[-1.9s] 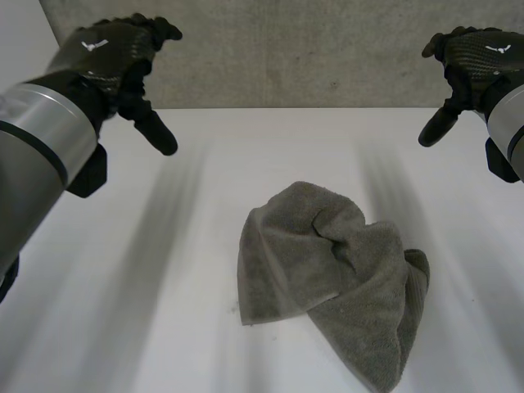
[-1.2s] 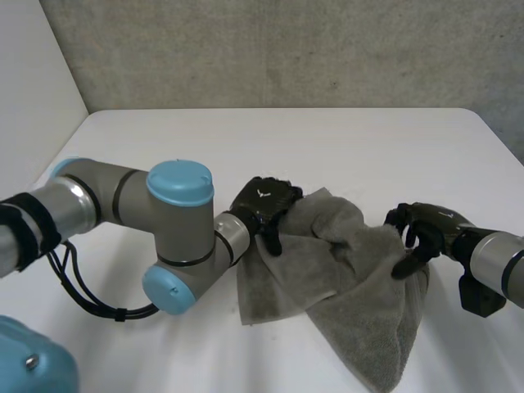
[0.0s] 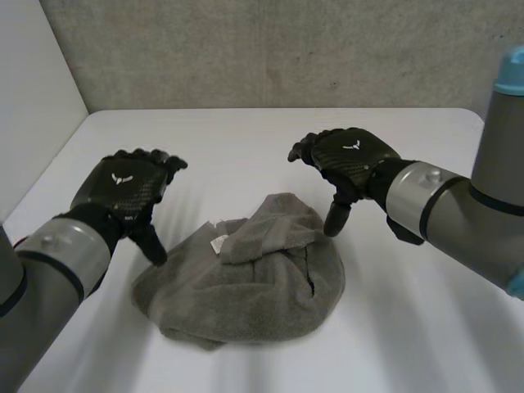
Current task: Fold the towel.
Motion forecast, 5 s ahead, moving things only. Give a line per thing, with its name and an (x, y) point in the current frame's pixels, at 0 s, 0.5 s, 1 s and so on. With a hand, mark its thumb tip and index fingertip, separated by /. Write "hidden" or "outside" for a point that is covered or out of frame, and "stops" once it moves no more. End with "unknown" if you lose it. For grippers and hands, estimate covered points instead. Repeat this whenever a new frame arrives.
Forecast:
gray towel: (247, 280) (247, 280) (256, 152) (281, 166) (296, 210) (296, 210) (285, 184) (315, 189) (332, 208) (315, 151) (305, 208)
left robot hand: (161, 260)/(184, 165) (181, 292)/(201, 228) (162, 150)/(169, 124) (164, 218)/(171, 199) (186, 251)/(199, 189) (216, 234)/(230, 172) (237, 238)/(251, 179) (238, 239)/(248, 205) (230, 226)/(237, 212) (154, 79)/(159, 64) (159, 173)/(167, 158)
right robot hand: (330, 232)/(291, 158) (251, 272)/(223, 244) (351, 86)/(339, 70) (406, 165)/(380, 122) (377, 270)/(340, 201) (344, 279)/(323, 243) (381, 176)/(370, 161) (389, 127)/(379, 112) (416, 142)/(406, 127) (447, 54)/(439, 39) (442, 182)/(422, 139)

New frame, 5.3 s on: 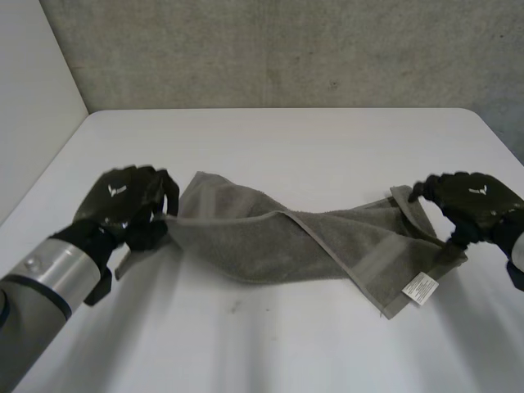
gray towel: (299, 242) (268, 214) (244, 204) (253, 182) (281, 194) (287, 154) (281, 133) (281, 199) (283, 201) (285, 213) (286, 224)
left robot hand: (161, 228)/(172, 214) (162, 139)/(173, 125) (148, 122)/(159, 109) (121, 98)/(132, 88) (134, 121)/(145, 110) (147, 121)/(156, 108) (147, 144)/(156, 130) (153, 232)/(161, 222) (144, 231)/(152, 219) (128, 239)/(138, 226) (112, 246)/(124, 234)
right robot hand: (440, 260)/(412, 199) (354, 250)/(347, 187) (367, 252)/(368, 216) (424, 164)/(415, 147) (451, 123)/(439, 112) (444, 110)/(432, 97) (420, 139)/(408, 121) (407, 247)/(396, 229) (439, 245)/(429, 229) (456, 245)/(440, 227) (472, 245)/(451, 226)

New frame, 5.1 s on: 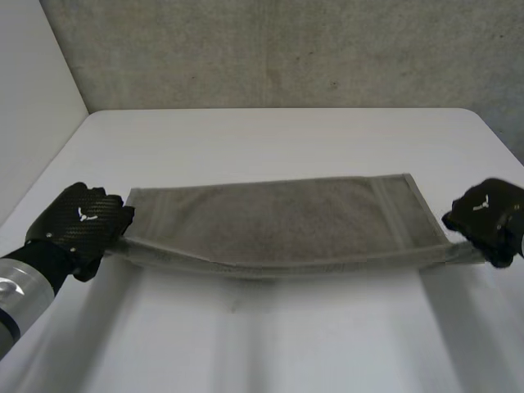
gray towel: (287, 227) (286, 217) (282, 218) (282, 218) (362, 228) (327, 232) (324, 232) (325, 232) (309, 230) (295, 231) (283, 227)
left robot hand: (109, 248)/(121, 235) (145, 200)/(153, 188) (146, 228)/(172, 165) (147, 236)/(165, 160) (147, 236)/(165, 159) (182, 167)/(195, 75) (187, 180)/(199, 91) (191, 191)/(204, 104) (188, 186)/(201, 97) (192, 193)/(204, 104) (198, 186)/(209, 94)
right robot hand: (476, 245)/(453, 226) (404, 165)/(393, 152) (427, 174)/(409, 116) (438, 243)/(424, 213) outside (220, 227)/(206, 207) (339, 198)/(322, 131) (360, 202)/(350, 171) (293, 205)/(278, 175) (268, 236)/(240, 183) (264, 250)/(237, 200)

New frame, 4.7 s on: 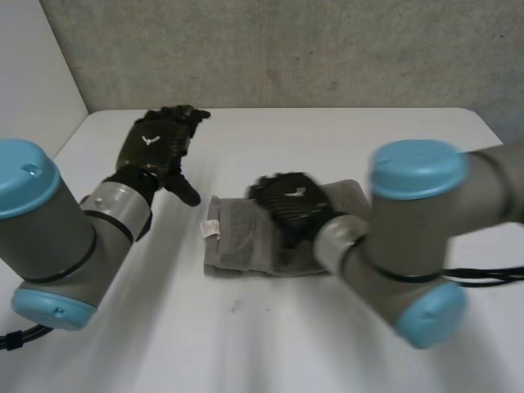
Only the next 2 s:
gray towel: (293, 232) (277, 224) (262, 222) (254, 237) (255, 239)
left robot hand: (196, 201)/(208, 115) (199, 175)/(210, 81) (204, 165)/(214, 68) (216, 215)/(228, 132) (224, 240)/(241, 160)
right robot hand: (284, 257)/(251, 194) (250, 245)/(227, 205) (237, 234)/(220, 202) (293, 229)/(273, 157) (298, 223)/(278, 157)

